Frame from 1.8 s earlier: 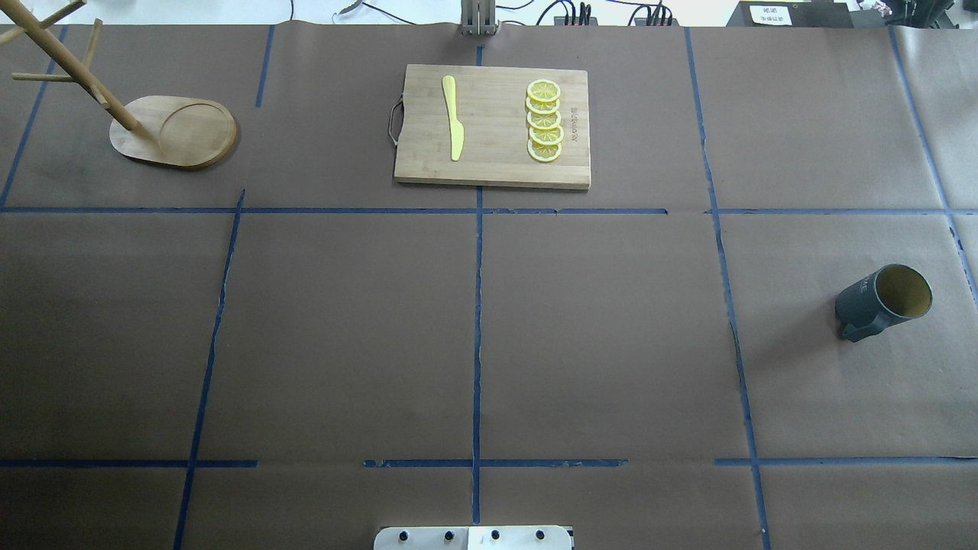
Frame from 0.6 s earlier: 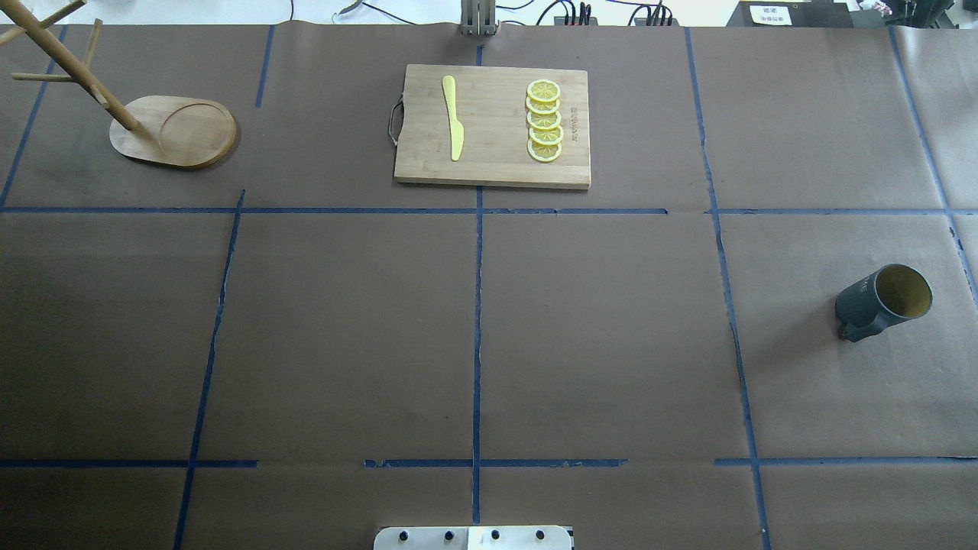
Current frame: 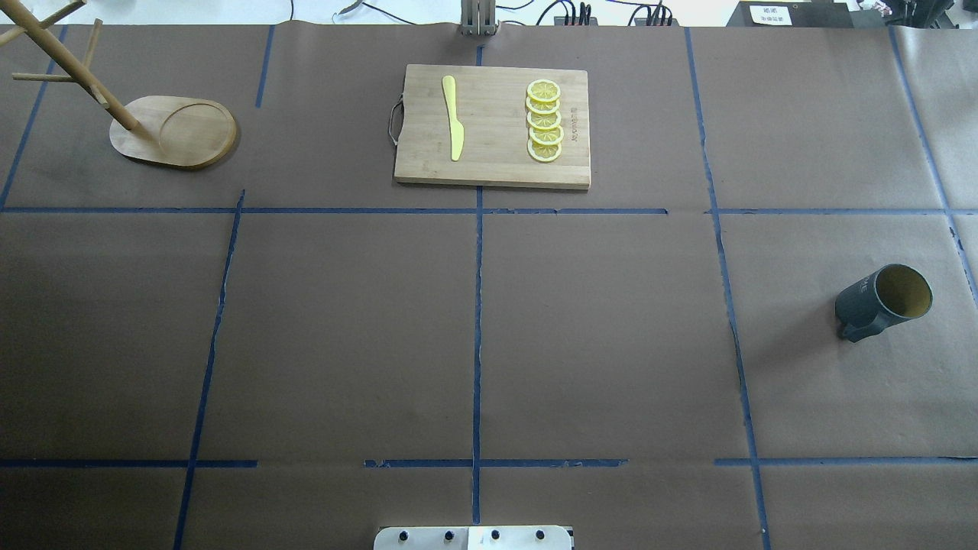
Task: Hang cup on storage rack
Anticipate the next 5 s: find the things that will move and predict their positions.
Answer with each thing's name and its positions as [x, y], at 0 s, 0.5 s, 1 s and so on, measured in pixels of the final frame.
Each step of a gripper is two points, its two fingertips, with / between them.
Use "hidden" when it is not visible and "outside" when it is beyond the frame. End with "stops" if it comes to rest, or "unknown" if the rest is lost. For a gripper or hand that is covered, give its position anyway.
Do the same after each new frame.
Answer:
dark blue-grey mug: [883, 301] [883, 301] [883, 301] [883, 301] [875, 299] [780, 279] [649, 277] [519, 277] [490, 286] stops
robot's right gripper: outside [974, 270]/outside [905, 276]/[960, 271] [894, 293]/[945, 288] [900, 296]/[916, 294] [804, 273]/[806, 272] [647, 270]/[649, 269] [550, 273]/[553, 273] [518, 280]/[521, 280] [500, 288]/[525, 286] [485, 274]/[543, 268]

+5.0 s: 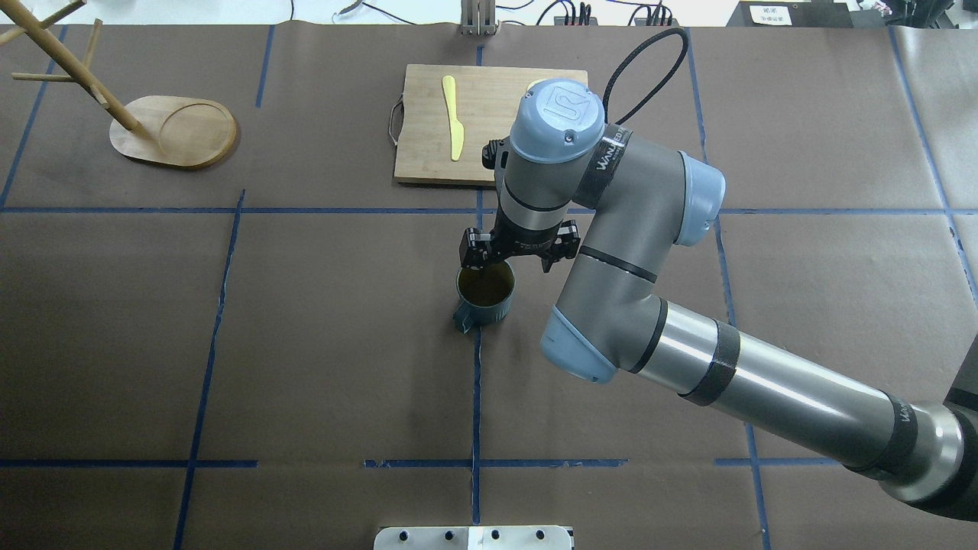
robot's left gripper: outside outside [10, 202]/[44, 237] [261, 241]/[292, 285] [371, 281]/[408, 326] [413, 320]/[457, 357] [433, 333]/[476, 366] [431, 313]/[472, 343] [431, 304]/[470, 333] [435, 306]/[469, 331] [447, 310]/[471, 328]
robot's right gripper: [485, 273]/[544, 268] [527, 244]/[586, 241] [658, 200]/[719, 206] [859, 179]/[920, 182] [948, 194]/outside [957, 197]/outside stops

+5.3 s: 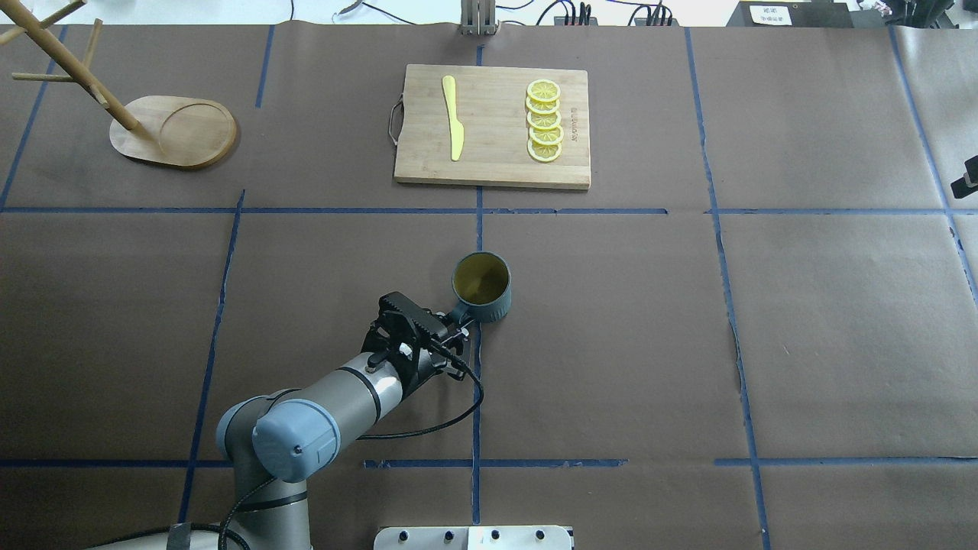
dark blue-grey mug: [481, 287] [450, 244] [407, 185] [313, 112] [207, 39] [147, 14] [132, 3] [118, 7] [104, 13] [93, 26] [90, 31]
robot's left gripper: [455, 316]/[466, 325] [458, 290]/[468, 297] [411, 227]/[421, 229] [313, 149]/[317, 140] [209, 63]/[205, 47] [135, 21]/[125, 4] outside outside [92, 11]/outside [80, 26]/[69, 12] [79, 54]/[37, 3]

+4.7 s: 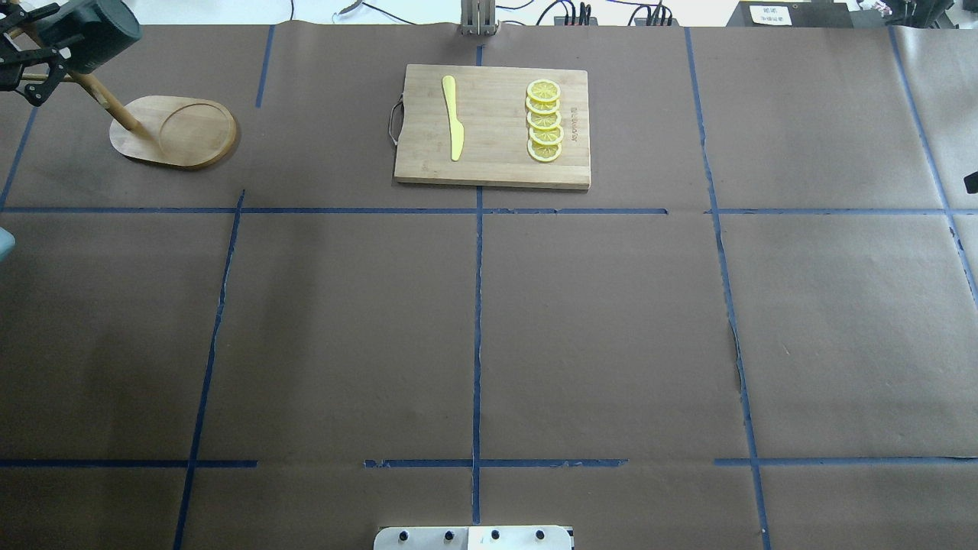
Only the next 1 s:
robot's left gripper: [79, 35]/[60, 12] [68, 73]/[12, 6] [43, 105]/outside

